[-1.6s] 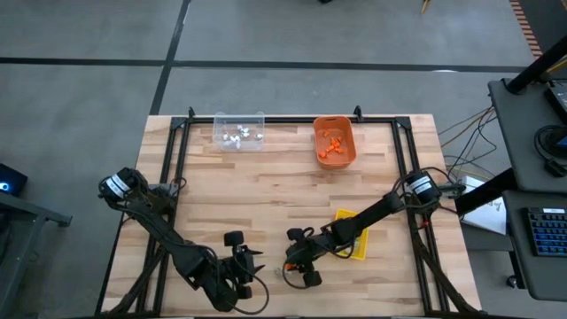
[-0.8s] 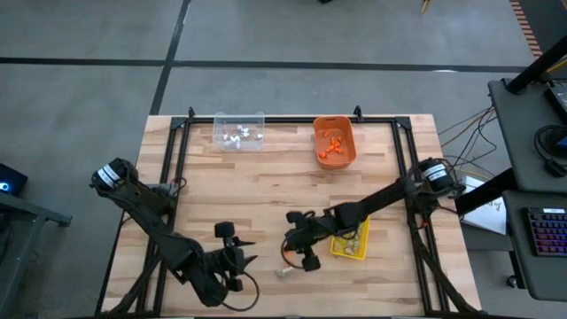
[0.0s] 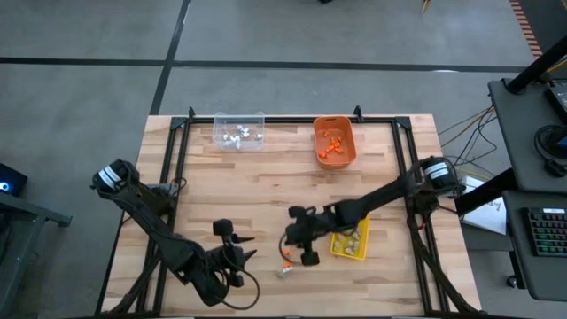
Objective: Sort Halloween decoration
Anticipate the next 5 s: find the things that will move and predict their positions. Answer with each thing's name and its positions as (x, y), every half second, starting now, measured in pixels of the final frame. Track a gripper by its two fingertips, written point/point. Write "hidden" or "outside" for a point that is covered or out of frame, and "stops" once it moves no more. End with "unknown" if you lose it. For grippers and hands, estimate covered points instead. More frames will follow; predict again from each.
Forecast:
robot's left gripper: (254, 239)/(256, 250) (254, 240)/(256, 250) (254, 239)/(256, 249) (254, 239)/(256, 249) (256, 238)/(258, 248) (256, 238)/(258, 248) (257, 238)/(259, 248) (257, 237)/(259, 247) (258, 234)/(260, 244) (252, 250)/(254, 259) (225, 271)/(230, 278)
robot's right gripper: (285, 242)/(285, 242) (285, 254)/(284, 245) (284, 258)/(283, 245) (289, 256)/(288, 244) (284, 259)/(283, 247) (285, 251)/(285, 250) (284, 240)/(284, 239) (319, 156)/(319, 155) (327, 135)/(331, 131) (321, 140)/(325, 134) (310, 159)/(312, 152)

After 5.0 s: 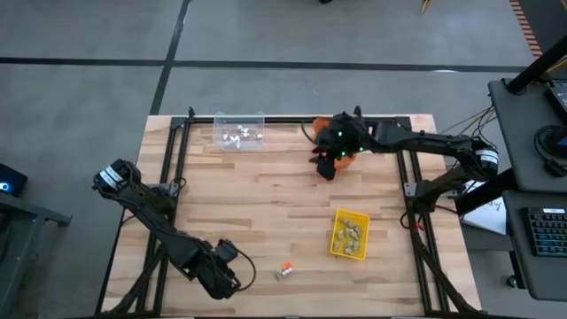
robot's left gripper: (225, 271)/(230, 278) (217, 275)/(225, 279) (218, 277)/(224, 284) (214, 286)/(214, 296) (210, 281)/(209, 292) (212, 279)/(210, 289) (213, 282)/(212, 292) (211, 283)/(210, 293) (212, 284)/(211, 291) (216, 288)/(216, 288) (233, 267)/(233, 267)
robot's right gripper: (310, 159)/(312, 152) (304, 181)/(304, 173) (304, 182)/(304, 174) (303, 181)/(303, 174) (303, 184)/(303, 176) (302, 184)/(303, 176) (302, 183)/(303, 176) (302, 185)/(303, 178) (302, 185)/(303, 178) (302, 185)/(303, 178) (296, 193)/(296, 185)

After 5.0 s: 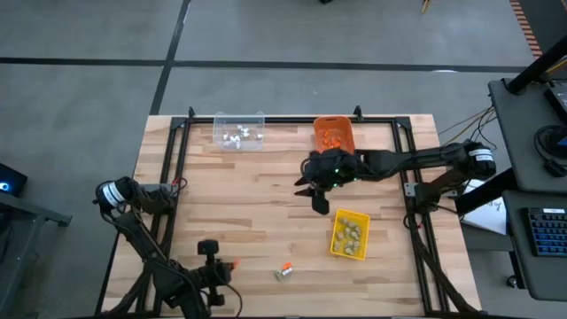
small orange pumpkin: (235, 263) (244, 251) (253, 240) (257, 234) (258, 234) (259, 228) hidden hidden hidden hidden hidden
robot's left gripper: (233, 267)/(233, 267) (253, 241)/(254, 241) (256, 238)/(256, 238) (257, 236)/(257, 236) (257, 235)/(257, 236) (255, 232)/(259, 240) stops
robot's right gripper: (296, 193)/(296, 185) (269, 230)/(266, 222) (259, 237)/(256, 229) (258, 236)/(256, 229) (257, 232)/(256, 232) (257, 229)/(257, 228) (292, 171)/(292, 170) (329, 129)/(329, 129) stops

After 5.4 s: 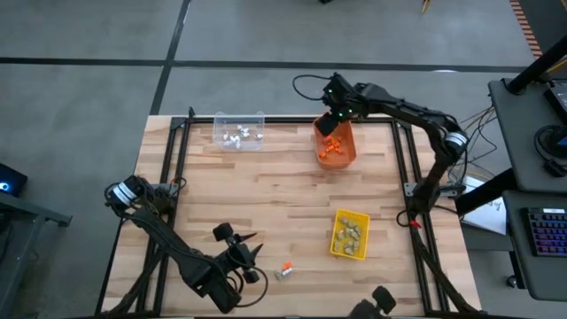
robot's left gripper: (257, 234)/(262, 243) (259, 231)/(264, 240) (260, 231)/(265, 240) (264, 235)/(269, 245) (265, 243)/(268, 253) (269, 247)/(272, 257) (273, 251)/(278, 264) (273, 251)/(278, 264) (276, 252)/(280, 265) (276, 254)/(280, 267) (277, 261)/(280, 274)
robot's right gripper: (326, 123)/(331, 118) (321, 134)/(325, 128) (309, 175)/(310, 168) (301, 210)/(301, 202) (301, 215)/(301, 207) (304, 222)/(303, 215) stops

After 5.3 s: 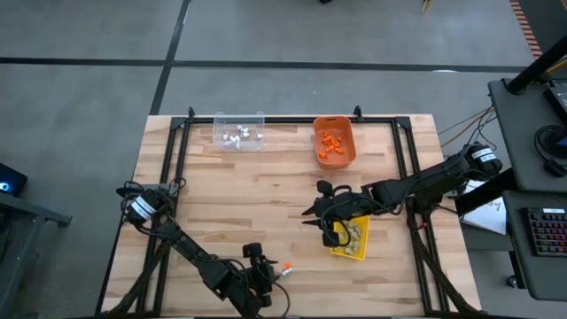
small gray skull: (279, 274) (279, 274) (279, 274) (278, 271) (277, 268) (280, 251) (306, 231) (328, 224) (347, 229) hidden hidden
robot's left gripper: (278, 263)/(280, 275) (279, 262)/(282, 278) (279, 263)/(283, 277) (279, 266)/(281, 274) (280, 267)/(280, 268) (279, 253)/(279, 253) (306, 233)/(306, 233) (327, 220)/(327, 220) (349, 228)/(349, 228) (354, 230)/(354, 230) (353, 228)/(353, 231)
robot's right gripper: (303, 222)/(302, 216) (304, 222)/(303, 216) (304, 222)/(303, 216) (304, 222)/(303, 216) (304, 222)/(303, 216) (312, 217)/(311, 210) (334, 218)/(332, 211) (343, 227)/(341, 221) (345, 232)/(343, 225) stops

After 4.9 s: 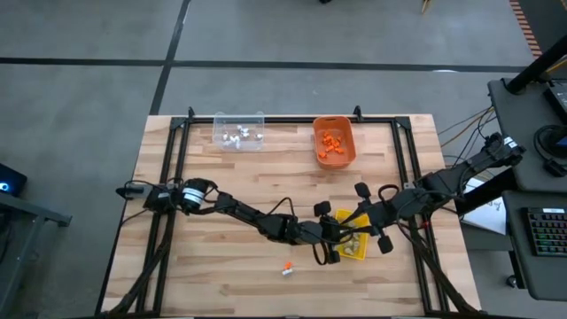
robot's left gripper: (353, 228)/(353, 230) (348, 227)/(349, 233) (324, 227)/(325, 234) (285, 229)/(286, 235) (268, 218)/(269, 225) (269, 212)/(270, 219) stops
robot's right gripper: (345, 232)/(342, 225) (345, 232)/(342, 226) (337, 226)/(336, 220) (318, 240)/(318, 234) (302, 251)/(301, 245) (289, 263)/(288, 254) (292, 265)/(289, 256) (289, 263)/(286, 255) (282, 265)/(279, 257) stops

